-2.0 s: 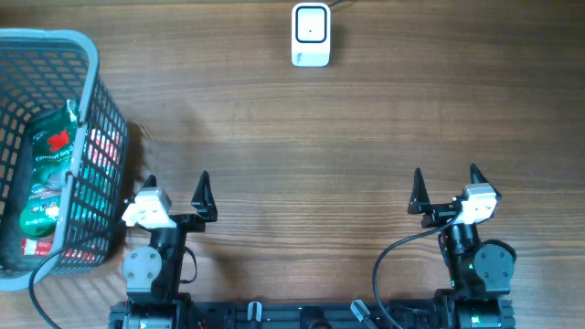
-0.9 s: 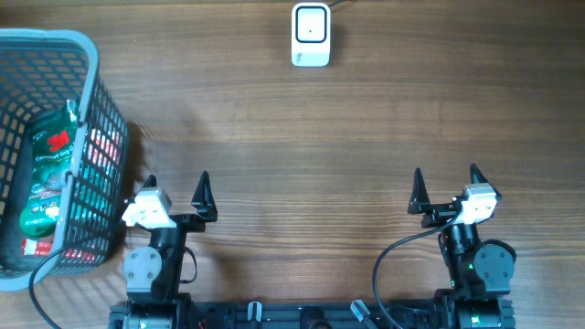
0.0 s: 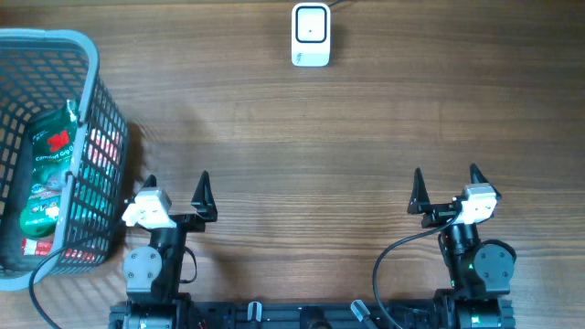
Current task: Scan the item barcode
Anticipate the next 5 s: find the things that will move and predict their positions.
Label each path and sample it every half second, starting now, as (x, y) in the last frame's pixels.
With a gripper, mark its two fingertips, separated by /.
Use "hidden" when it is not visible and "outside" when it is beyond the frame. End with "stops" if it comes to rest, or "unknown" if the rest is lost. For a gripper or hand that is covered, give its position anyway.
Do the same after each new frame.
green 3M gloves package: (53, 164) (53, 164) (53, 164) (53, 164) (53, 164) (53, 164) (53, 164) (53, 164) (53, 164) (54, 160) (41, 155)
robot's left gripper: (157, 176)/(203, 174) (159, 176)/(204, 174) (166, 175)/(209, 175) (163, 169)/(209, 173) (149, 157)/(199, 163) (121, 118)/(179, 114) outside (8, 217)/outside (56, 230)/(47, 182) (80, 200)/(80, 174) (43, 173)/(43, 171)

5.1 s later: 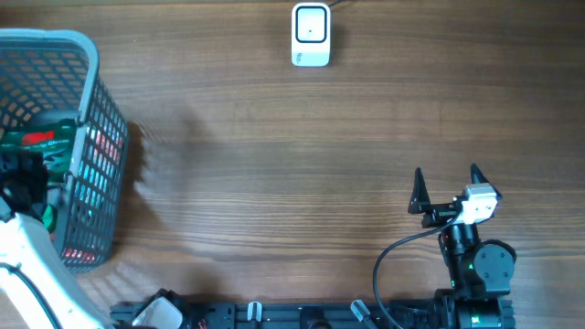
green 3M gloves package: (38, 154) (56, 124) (200, 146) (300, 171) (336, 174) stops
robot's left gripper: (35, 169)/(35, 169) (19, 137)/(19, 137) (198, 180)/(198, 180) (291, 177)/(296, 176) (135, 87)/(184, 59) (4, 220)/outside (13, 242)/(16, 191) (22, 249)/(28, 200) (29, 253)/(34, 206) (46, 255)/(50, 210) (68, 256)/(71, 217)

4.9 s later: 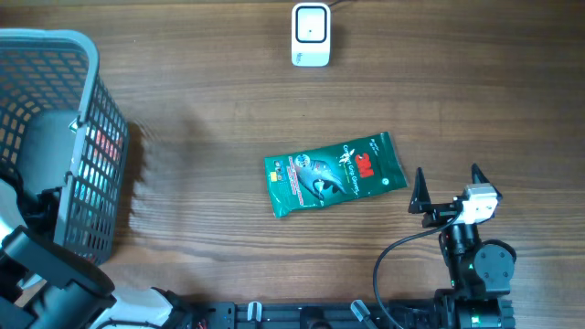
jar with green lid: hidden hidden (2, 142) hidden (231, 135) (237, 149) stops
robot's left gripper: (65, 260)/(69, 216) (56, 239)/(58, 215) (87, 99)/(105, 69) (225, 131)/(245, 115) (222, 137)/(238, 122) (228, 133)/(263, 112) outside (56, 185)/(68, 137) (41, 213)/(48, 164) (77, 223)/(84, 187) (31, 164)/(31, 164)

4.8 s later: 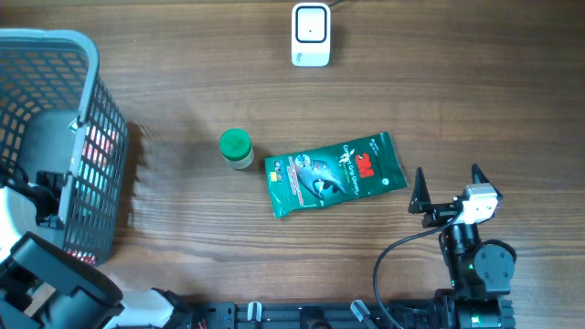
light teal wipes packet: (90, 187) (68, 194) (69, 191) (69, 188) (35, 106) (266, 123) (317, 146) stops
robot's left gripper: (81, 194)/(81, 193) (0, 190)/(8, 140) (56, 229)/(66, 191) (67, 197)/(67, 197) (10, 129)/(10, 128) (278, 99)/(278, 99) (320, 137)/(327, 136) (236, 97)/(283, 88) (96, 97)/(154, 63) (10, 96)/(61, 44) outside

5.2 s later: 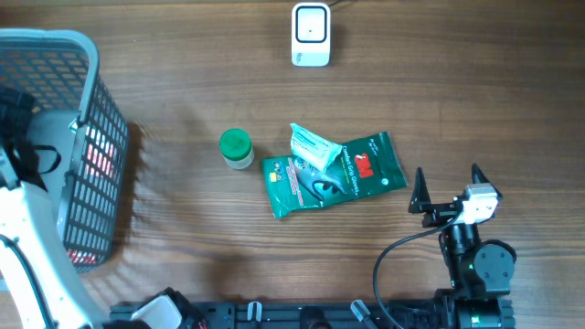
small pink-red tissue pack: (98, 154) (98, 154) (104, 148) (98, 152) hidden (77, 209) (77, 209) (77, 209) (77, 209) hidden (235, 183)
robot's left gripper: outside (86, 174)/(89, 130) (106, 157)/(111, 133) (43, 127)/(44, 113) (187, 104)/(198, 92) outside (28, 211)/(18, 157) (58, 225)/(52, 181) (83, 221)/(80, 207) outside (242, 187)/(248, 180)

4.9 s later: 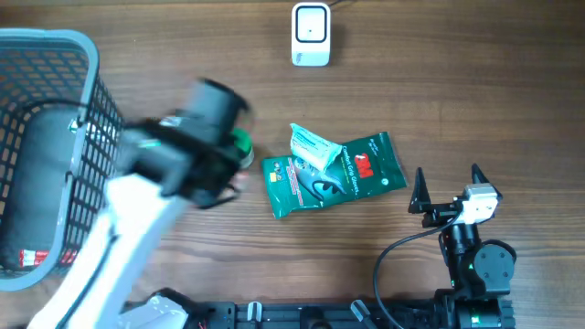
small pink-red tissue pack: (234, 181) (239, 190) (244, 199) (249, 207) stops
slim green and white pack: (91, 131) (91, 131) (91, 131) (91, 131) (91, 131) (88, 133) (84, 135) hidden (154, 84) (275, 120) (371, 148)
robot's left gripper: (217, 175)/(223, 167) (250, 204)/(267, 184) (138, 71)/(176, 18) (10, 128)/(23, 78) (63, 137)/(75, 111) (85, 153)/(96, 130) (96, 148)/(102, 133) (31, 117)/(32, 112) (194, 76)/(197, 71) (373, 127)/(380, 124) (256, 64)/(303, 38)

